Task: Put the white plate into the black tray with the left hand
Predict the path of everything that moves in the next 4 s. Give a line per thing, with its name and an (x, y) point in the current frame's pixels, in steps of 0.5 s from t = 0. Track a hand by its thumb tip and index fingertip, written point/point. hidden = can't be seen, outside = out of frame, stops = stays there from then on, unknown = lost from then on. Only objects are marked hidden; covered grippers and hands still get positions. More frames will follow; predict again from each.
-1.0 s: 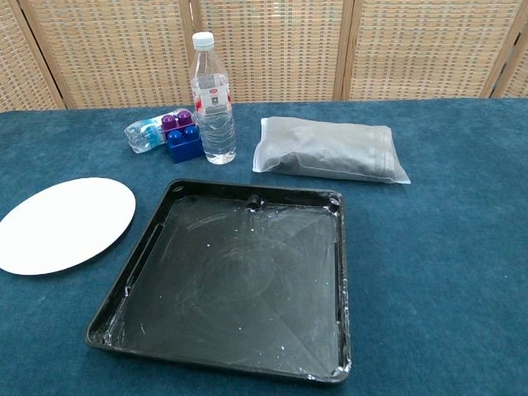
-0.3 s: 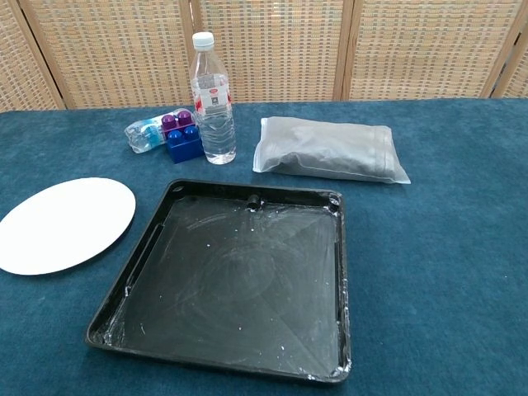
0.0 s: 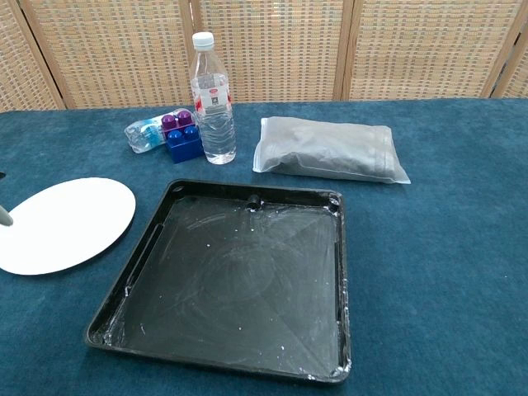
white round plate: (64, 226) (64, 226) (64, 226) (63, 221) (61, 180) (102, 118) (223, 199) (235, 262) (235, 270)
left robot hand: (0, 274)/(10, 223) (20, 288)/(34, 244) (33, 280)/(44, 243) (34, 265)/(35, 250) (24, 199)/(20, 192) (55, 134)/(51, 124) (171, 217)/(169, 206) (181, 292)/(218, 205) (69, 211)/(101, 84)

